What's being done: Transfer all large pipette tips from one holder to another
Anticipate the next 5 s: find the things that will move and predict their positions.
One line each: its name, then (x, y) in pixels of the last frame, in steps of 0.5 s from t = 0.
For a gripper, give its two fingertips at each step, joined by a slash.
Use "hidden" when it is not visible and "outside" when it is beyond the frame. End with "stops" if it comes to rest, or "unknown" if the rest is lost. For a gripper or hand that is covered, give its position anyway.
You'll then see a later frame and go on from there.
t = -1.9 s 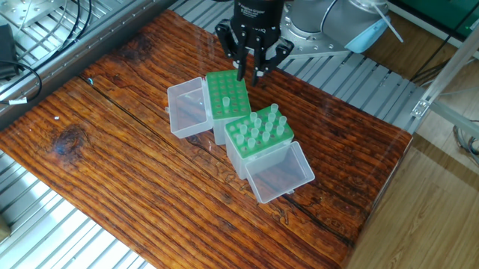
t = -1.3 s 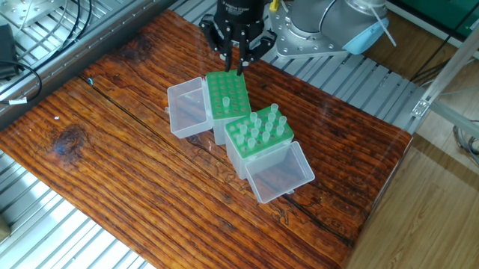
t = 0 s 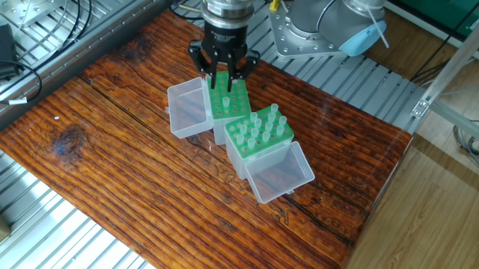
large clear pipette tip: (225, 115) (225, 115) (225, 115) (225, 115) (225, 115) (225, 115) (225, 115) (225, 114) (225, 105) (226, 92) (230, 81)
gripper: (232, 88)/(216, 85) (236, 96)/(220, 93) (237, 99)/(222, 95) (236, 100)/(221, 96) (234, 102)/(220, 99) (234, 103)/(221, 100) (232, 104)/(225, 103) (230, 101)/(227, 100) (230, 92)/(227, 91) (231, 74)/(228, 73) (237, 56)/(233, 55)

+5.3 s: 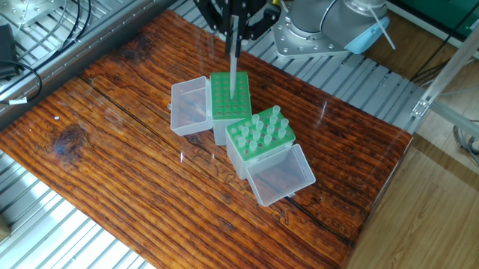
large clear pipette tip: (233, 74) (233, 85) (233, 96) (233, 106) (235, 106) (236, 107) stops
gripper: (239, 50)/(234, 49) (235, 58)/(229, 57) (232, 76)/(226, 74) (239, 82)/(233, 80) (240, 80)/(235, 79) (241, 81)/(236, 80) (243, 85)/(239, 84) (242, 84)/(237, 83) (240, 82)/(235, 81) (239, 84)/(234, 83) (241, 88)/(237, 87)

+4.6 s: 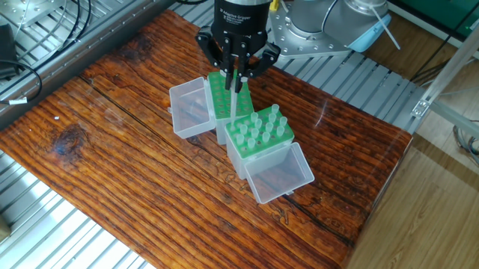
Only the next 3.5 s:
large clear pipette tip: (234, 108) (235, 111) (234, 111) (233, 112) (232, 139) stops
gripper: (240, 85)/(235, 84) (241, 88)/(236, 87) (240, 88)/(235, 87) (242, 90)/(232, 87) (245, 92)/(228, 88) (238, 97)/(225, 94) (227, 92)/(226, 92) (220, 93)/(219, 93)

